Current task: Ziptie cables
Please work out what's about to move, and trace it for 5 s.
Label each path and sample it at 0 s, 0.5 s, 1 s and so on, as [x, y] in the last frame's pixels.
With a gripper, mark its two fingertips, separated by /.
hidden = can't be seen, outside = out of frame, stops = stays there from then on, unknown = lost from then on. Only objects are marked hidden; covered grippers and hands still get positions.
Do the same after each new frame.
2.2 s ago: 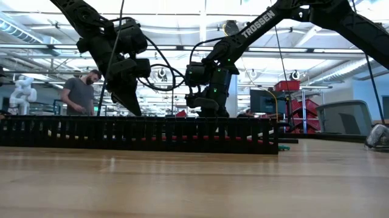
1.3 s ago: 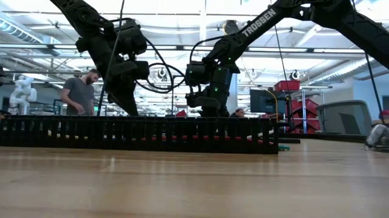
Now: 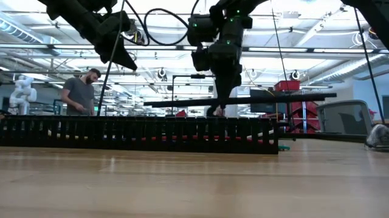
long black duct cover: [240, 101] [263, 90] [283, 75] [292, 79] [285, 91] [277, 105] [275, 111] [275, 112] [275, 112] [273, 111] [269, 109]
black zip tie: [108, 71] [109, 71] [105, 71] [110, 71] [108, 71] [108, 71] [113, 72] [118, 73] [110, 73] stops
robot's left gripper: [135, 68]/[135, 68] [133, 68]/[133, 68] [133, 68]/[133, 68] [132, 69]/[132, 69] [132, 69]/[132, 69] [135, 67]/[135, 67] [161, 70]/[161, 70] [180, 65]/[180, 65] [173, 89]/[173, 89] [176, 105]/[176, 105] [171, 109]/[171, 109]
robot's right gripper: [221, 101]/[223, 106] [246, 92]/[244, 100] [275, 74]/[269, 85] [289, 70]/[281, 84] [270, 88]/[268, 100] [269, 99]/[266, 110] [266, 110]/[261, 118] [267, 110]/[262, 118] [267, 110]/[261, 118] [267, 110]/[262, 118] [261, 106]/[258, 116]

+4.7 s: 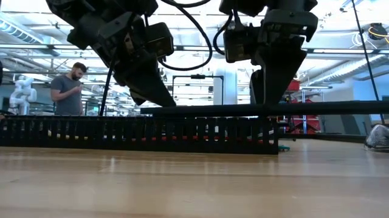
long black duct cover: [272, 110] [265, 108] [263, 107] [263, 115] [264, 116] [261, 117] [257, 118] [257, 118] [258, 117] [258, 116] [256, 114]
robot's left gripper: [174, 106]/[174, 106] [171, 109]/[171, 109] [176, 95]/[176, 95] [177, 92]/[177, 92] [177, 92]/[177, 92] [177, 93]/[177, 93] [176, 93]/[176, 93] [164, 104]/[164, 104] [163, 116]/[163, 116] [164, 116]/[164, 116] [163, 113]/[163, 113]
robot's right gripper: [267, 107]/[263, 117] [256, 106]/[254, 115] [246, 105]/[246, 112] [250, 116]/[248, 121] [248, 113]/[246, 117] [247, 114]/[245, 119] [241, 119]/[240, 124] [243, 120]/[241, 125] [245, 121]/[244, 125] [240, 114]/[240, 120] [236, 112]/[238, 118]

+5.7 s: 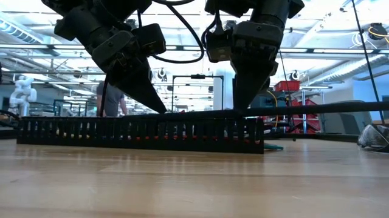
black slotted cable duct: [140, 134] [138, 134] [137, 122] [140, 122] [140, 133] stops
long black duct cover: [254, 112] [250, 111] [249, 93] [250, 92] [255, 117] stops
black zip tie: [108, 73] [109, 73] [107, 71] [108, 71] [115, 73] [112, 73] [110, 73] [113, 73] [118, 74] [115, 73] [106, 73]
bundle of coloured cables: [149, 137] [146, 137] [145, 125] [148, 125] [148, 137] stops
robot's left gripper: [165, 111]/[165, 111] [171, 85]/[171, 85] [172, 64]/[172, 64] [169, 68]/[169, 68] [168, 69]/[168, 69] [160, 88]/[160, 88] [179, 84]/[179, 84] [199, 91]/[199, 91] [234, 99]/[234, 99] [231, 101]/[231, 101] [146, 86]/[146, 86]
robot's right gripper: [236, 111]/[237, 117] [233, 110]/[234, 116] [226, 92]/[229, 100] [227, 91]/[230, 99] [230, 92]/[232, 101] [250, 105]/[253, 108] [262, 92]/[269, 91] [282, 50]/[293, 52] [288, 45]/[297, 47] [290, 45]/[298, 47] [298, 69]/[304, 73]

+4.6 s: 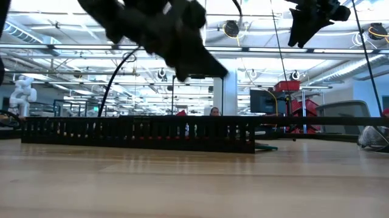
black zip tie: [115, 73] [103, 73] [106, 73] [109, 73] stops
robot's left gripper: [227, 77]/[227, 77] [128, 89]/[128, 89] [112, 80]/[112, 80] stops
robot's right gripper: [290, 45]/[298, 47] [283, 70]/[289, 78] [207, 75]/[214, 84] [199, 89]/[214, 100] [199, 88]/[215, 100] [198, 88]/[215, 100] [198, 88]/[215, 100] [198, 88]/[215, 100] [198, 88]/[215, 100] [198, 88]/[215, 100] [201, 90]/[218, 101]

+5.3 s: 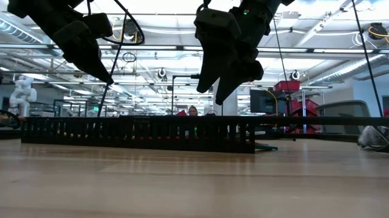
robot's left gripper: [112, 82]/[112, 82] [112, 82]/[112, 82] [112, 82]/[112, 82] [107, 91]/[107, 91] [116, 86]/[116, 86] [121, 91]/[121, 91] [119, 95]/[119, 95] [101, 89]/[100, 88] [78, 84]/[55, 67] [88, 87]/[69, 74] [83, 98]/[63, 95]
robot's right gripper: [201, 90]/[218, 101] [201, 90]/[218, 101] [201, 90]/[218, 101] [218, 94]/[232, 106] [236, 103]/[239, 107] [216, 89]/[223, 97] [209, 92]/[220, 104] [208, 93]/[220, 105] [214, 96]/[223, 106] [216, 97]/[223, 106] [246, 111]/[244, 112]

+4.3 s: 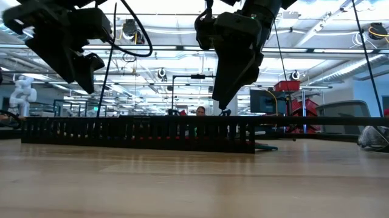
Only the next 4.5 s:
black slotted cable duct: [139, 133] [139, 133] [139, 133] [146, 133] [152, 133] [156, 133] [156, 133] [156, 133] [156, 133] [159, 133]
black zip tie: [107, 73] [112, 73] [110, 73] [117, 75] [124, 76] [129, 78] [129, 79] [129, 79] [131, 80] [133, 79]
bundle of coloured cables: [146, 137] [146, 137] [146, 137] [154, 137] [160, 137] [163, 137] [163, 137] [163, 137] [163, 137] [167, 137]
robot's left gripper: [89, 92]/[71, 81] [104, 91]/[86, 85] [79, 115]/[58, 114] [93, 115]/[78, 119] [96, 125]/[80, 131] [119, 86]/[108, 78] [117, 86]/[97, 79] [110, 115]/[84, 113] [105, 133]/[77, 137] [111, 131]/[87, 137]
robot's right gripper: [215, 97]/[222, 106] [233, 105]/[235, 110] [235, 107]/[235, 110] [235, 107]/[234, 110] [231, 105]/[232, 109] [232, 104]/[233, 109] [230, 103]/[233, 109] stops

